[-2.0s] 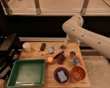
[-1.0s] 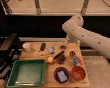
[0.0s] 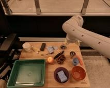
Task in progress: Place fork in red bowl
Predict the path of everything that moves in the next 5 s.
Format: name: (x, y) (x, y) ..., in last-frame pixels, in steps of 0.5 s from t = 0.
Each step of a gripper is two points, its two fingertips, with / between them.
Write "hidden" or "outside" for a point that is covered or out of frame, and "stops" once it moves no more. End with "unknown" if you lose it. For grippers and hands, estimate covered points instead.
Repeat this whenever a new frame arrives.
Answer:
robot's right gripper: (79, 45)/(66, 46) (73, 44)/(61, 45) (66, 47)/(55, 47) (60, 46)/(50, 47) (60, 46)/(50, 47) (58, 47)/(49, 48) (58, 50)/(50, 50) (58, 51)/(50, 51) (57, 52)/(49, 52) (57, 52)/(49, 52) (51, 53)/(45, 52)

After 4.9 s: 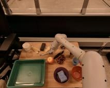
metal fork: (46, 54) (42, 54) (41, 55) (41, 55) (41, 55) (41, 55) (41, 55) (40, 55) (39, 55) (39, 54) (41, 53)
light blue sock: (52, 49) (51, 49) (51, 49) (51, 49) (51, 49) (51, 49) (51, 49) (50, 50) (50, 50) stops
robot's right gripper: (53, 52)/(46, 52) (47, 53)/(45, 53) (47, 53)/(46, 53) (50, 53)/(43, 53) (50, 53)/(43, 53) (49, 53)/(42, 53) (49, 54)/(41, 54) (48, 54)/(43, 54) (45, 54)/(44, 54) (45, 53)/(45, 53) (46, 50)/(45, 50)

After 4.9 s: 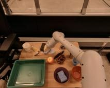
metal fork: (40, 53) (44, 51) (52, 50) (59, 52) (61, 54) (63, 55) (66, 58) (74, 63) (76, 63) (77, 64) (80, 66)
robot's right gripper: (46, 51)/(45, 51) (49, 49)/(48, 49) (58, 48)/(57, 48) (67, 50)/(66, 50) (69, 52)/(68, 52) (69, 52)/(68, 51) (74, 57)/(73, 56) (83, 63)/(83, 62) (85, 64)/(85, 63) (86, 64)/(85, 64) (90, 67)/(90, 67)

